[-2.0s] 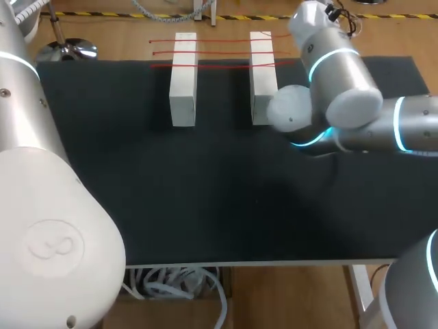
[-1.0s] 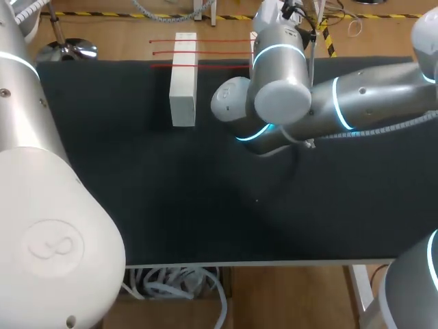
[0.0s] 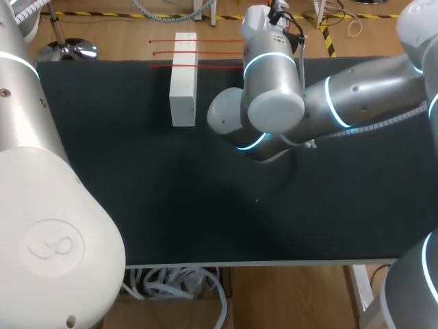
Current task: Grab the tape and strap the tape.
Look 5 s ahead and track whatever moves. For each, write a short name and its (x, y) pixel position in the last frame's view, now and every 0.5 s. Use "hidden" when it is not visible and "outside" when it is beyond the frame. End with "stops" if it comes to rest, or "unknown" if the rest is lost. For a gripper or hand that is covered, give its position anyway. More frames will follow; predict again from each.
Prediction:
robot's right gripper: (274, 2) (269, 0) (266, 1) (264, 1) (263, 1) (264, 1) (263, 2) (260, 3) (258, 4) (255, 3) (254, 4)

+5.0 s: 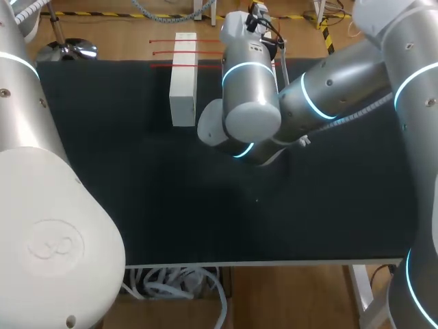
robot's right gripper: (254, 4) (252, 5) (250, 3) (248, 2) (248, 1) outside outside (249, 1) (248, 3) (271, 8) (297, 8)

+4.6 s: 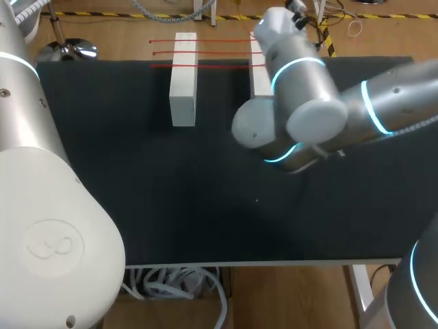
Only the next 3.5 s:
robot's left gripper: outside outside outside outside outside outside outside (179, 3)
robot's right gripper: (276, 7) (297, 8) (292, 9) (309, 6) (317, 3) outside stops

